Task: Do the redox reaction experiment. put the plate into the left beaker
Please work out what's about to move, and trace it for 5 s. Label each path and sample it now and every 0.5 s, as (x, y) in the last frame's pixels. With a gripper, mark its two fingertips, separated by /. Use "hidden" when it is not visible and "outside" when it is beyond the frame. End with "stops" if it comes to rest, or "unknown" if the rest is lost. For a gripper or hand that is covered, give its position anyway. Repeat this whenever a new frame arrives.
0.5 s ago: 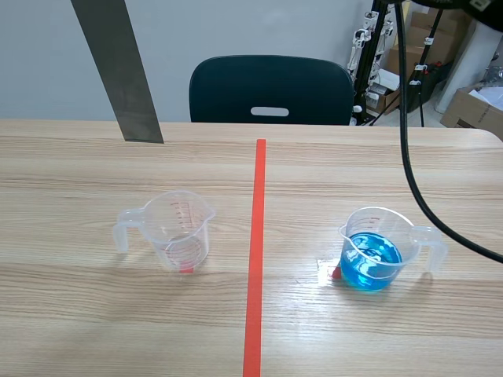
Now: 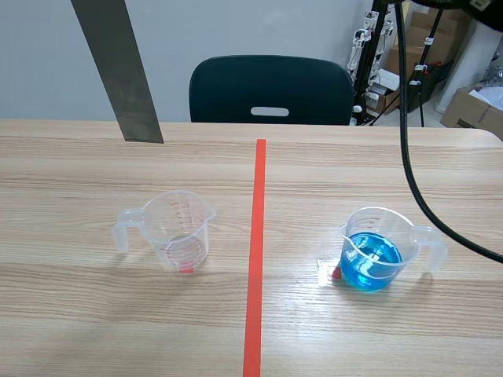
metal plate with red handle: (116, 52) (115, 51) (114, 50) (118, 63) (130, 96) (141, 125) (151, 151) (159, 171) (162, 184) (165, 196) (167, 204)
robot's right gripper: outside outside outside outside outside (128, 27)/(129, 26) (132, 68)/(133, 67) (136, 101)/(137, 100) (146, 132)/(146, 130) (150, 144)/(151, 143) (150, 145)/(151, 144)

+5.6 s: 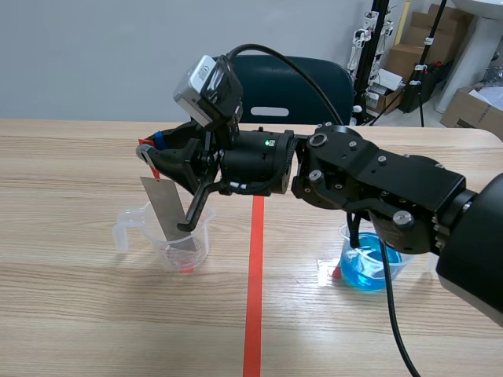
metal plate with red handle: (167, 204) (168, 200) (173, 194) stops
robot's right gripper: (150, 145)/(151, 144) (133, 155)/(157, 125) (121, 169)/(165, 112) stops

